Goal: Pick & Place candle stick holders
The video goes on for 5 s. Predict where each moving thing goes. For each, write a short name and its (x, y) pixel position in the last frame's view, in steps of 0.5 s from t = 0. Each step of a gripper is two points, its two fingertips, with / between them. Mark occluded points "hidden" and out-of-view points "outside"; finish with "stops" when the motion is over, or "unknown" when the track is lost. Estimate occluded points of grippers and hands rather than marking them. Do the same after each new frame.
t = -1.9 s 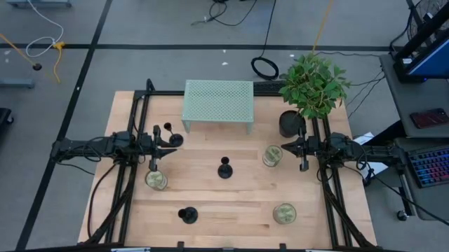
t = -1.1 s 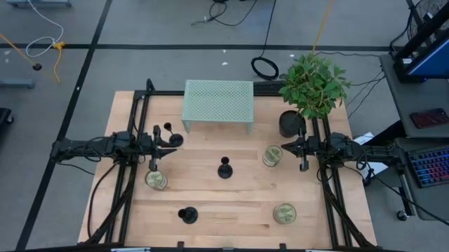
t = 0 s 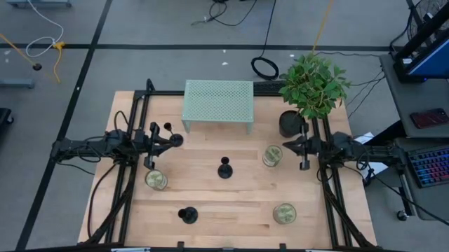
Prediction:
green candle in glass jar: (272, 156) (272, 156) (272, 156) (272, 156) (272, 156) (272, 156) (273, 158) (273, 158) (273, 158) (272, 157) (262, 153)
robot's left gripper: (174, 142)/(173, 145) (173, 142)/(173, 145) (170, 141)/(169, 144) (172, 138)/(171, 146) (177, 136)/(177, 144) (177, 136)/(177, 144) (177, 136)/(177, 144) (176, 132)/(175, 139) stops
robot's right gripper: (281, 146)/(281, 146) (288, 139)/(288, 139) (285, 151)/(284, 145) (269, 162)/(267, 154) (269, 169)/(267, 161) (269, 163)/(269, 156) (270, 164)/(270, 162) (270, 162)/(270, 156) (270, 165)/(271, 159) (272, 163)/(272, 159) (260, 160)/(260, 160)

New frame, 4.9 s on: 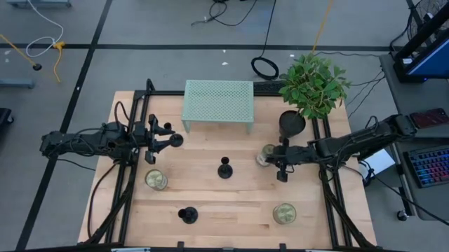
green candle in glass jar: (267, 155) (242, 145) (236, 102) (237, 89) (243, 88) stops
robot's right gripper: (264, 161)/(265, 160) (245, 156)/(245, 156) (229, 103)/(229, 103) (231, 89)/(231, 89) (235, 90)/(235, 89) (236, 87)/(236, 86) (230, 86)/(234, 82) (221, 113)/(223, 106) (244, 172)/(245, 165) (266, 209)/(270, 205) (281, 220)/(285, 217)

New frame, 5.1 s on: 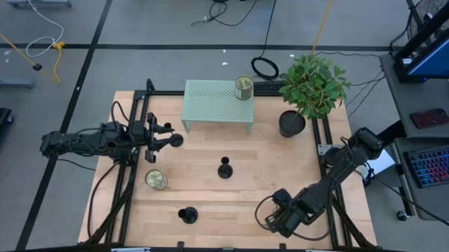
green candle in glass jar: (284, 213) (284, 213) (284, 213) (283, 213) (279, 215) (270, 208) (254, 186) (244, 172) (241, 162) (234, 138) (217, 105)
robot's right gripper: (279, 222)/(284, 219) (279, 221)/(283, 218) (278, 218)/(282, 215) (274, 225)/(277, 223) (273, 223)/(276, 220) (265, 210)/(266, 209) (245, 189)/(245, 189) (238, 178)/(238, 178) (237, 173)/(237, 173) (235, 146)/(235, 146) (212, 115)/(212, 115)

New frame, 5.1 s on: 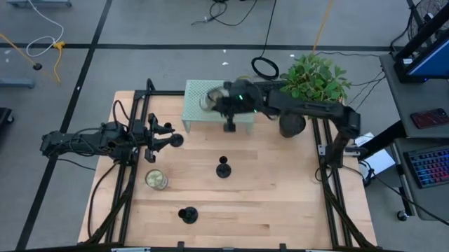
green candle in glass jar: (213, 99) (220, 93) (222, 92) (224, 93) (225, 93) (225, 93) (225, 93) (224, 91) stops
robot's left gripper: (175, 130)/(175, 138) (175, 131)/(175, 138) (176, 131)/(175, 139) (175, 131)/(175, 139) (176, 131)/(175, 139) (176, 132)/(176, 139) (176, 132)/(176, 139) (176, 132)/(176, 139) (176, 132)/(176, 139) (176, 132)/(176, 139) (178, 140)/(177, 148)
robot's right gripper: (212, 108)/(212, 108) (216, 99)/(216, 99) (220, 95)/(220, 95) (219, 95)/(219, 93) (216, 95)/(217, 90) (217, 104)/(218, 101) (223, 104)/(224, 104) (225, 101)/(225, 101) (227, 96)/(227, 96) (224, 94)/(224, 94) (220, 108)/(220, 108)

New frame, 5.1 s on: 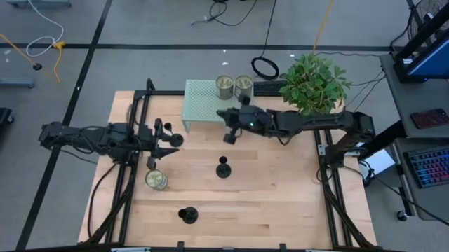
green candle in glass jar: (156, 180) (156, 180) (156, 180) (157, 180) (158, 180) (166, 174) (178, 149) (191, 109) (195, 92) stops
robot's left gripper: (181, 141)/(180, 149) (183, 150)/(183, 157) (163, 164)/(168, 168) (160, 177)/(166, 179) (161, 177)/(166, 179) (168, 179)/(168, 179) (172, 157)/(172, 157) (183, 115)/(183, 115) (187, 94)/(187, 94) (187, 92)/(187, 93) (193, 88)/(192, 90)
robot's right gripper: (220, 113)/(220, 113) (224, 143)/(224, 143) (227, 141)/(227, 141) (228, 132)/(228, 132) (228, 130)/(228, 130) (229, 131)/(229, 131) (229, 132)/(229, 132) (229, 139)/(229, 139) (228, 146)/(228, 146) stops

